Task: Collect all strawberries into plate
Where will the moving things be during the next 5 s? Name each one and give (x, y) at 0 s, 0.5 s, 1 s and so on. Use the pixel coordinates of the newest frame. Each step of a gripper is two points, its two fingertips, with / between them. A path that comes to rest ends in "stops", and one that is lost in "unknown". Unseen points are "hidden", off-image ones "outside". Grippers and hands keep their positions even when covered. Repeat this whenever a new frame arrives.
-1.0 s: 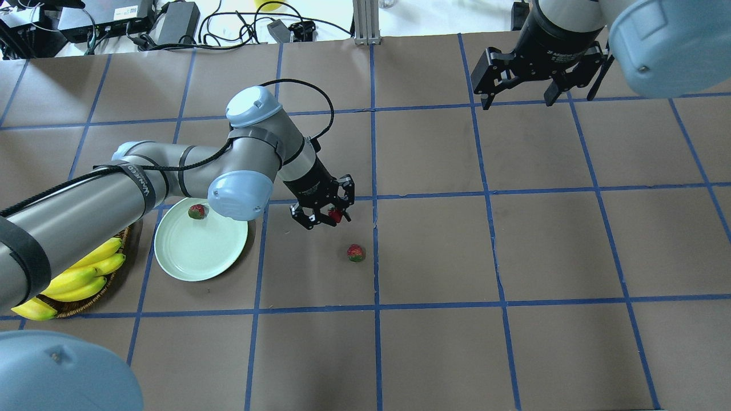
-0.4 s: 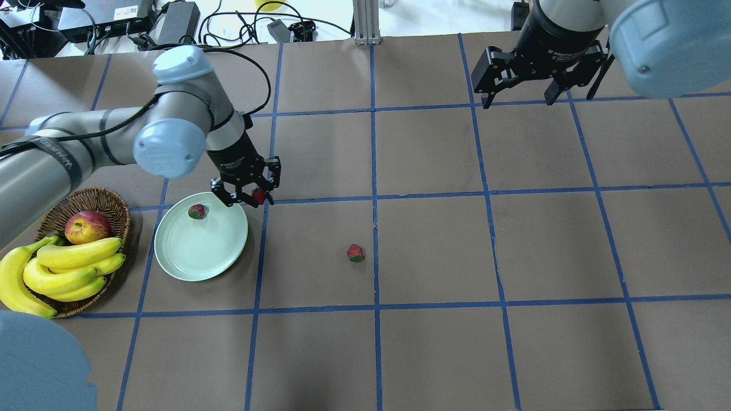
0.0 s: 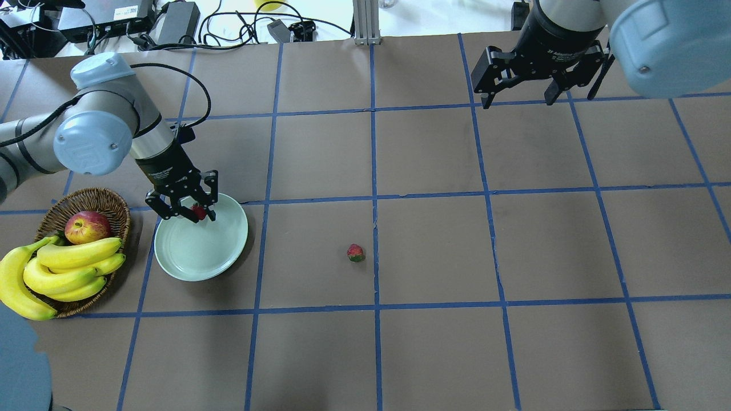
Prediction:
red strawberry: (199, 212) (181, 245) stops
red strawberry: (355, 252) (355, 252) (355, 252) (355, 252) (355, 252) (330, 243) (291, 229) (251, 214) (212, 228) (215, 214) (209, 207)
robot's left gripper: (200, 224)/(214, 219) (181, 242)/(210, 234) (216, 223)/(256, 209) (308, 233)/(347, 217) (336, 255)/(371, 237) (349, 258)/(368, 248) (340, 232)/(354, 225) (254, 212)/(269, 208) (206, 234)/(221, 231) (182, 220)/(221, 215) (150, 174)/(199, 168)
robot's right gripper: (486, 103)/(545, 100) (487, 103)/(545, 100) (487, 103)/(546, 100) (493, 101)/(552, 97) stops

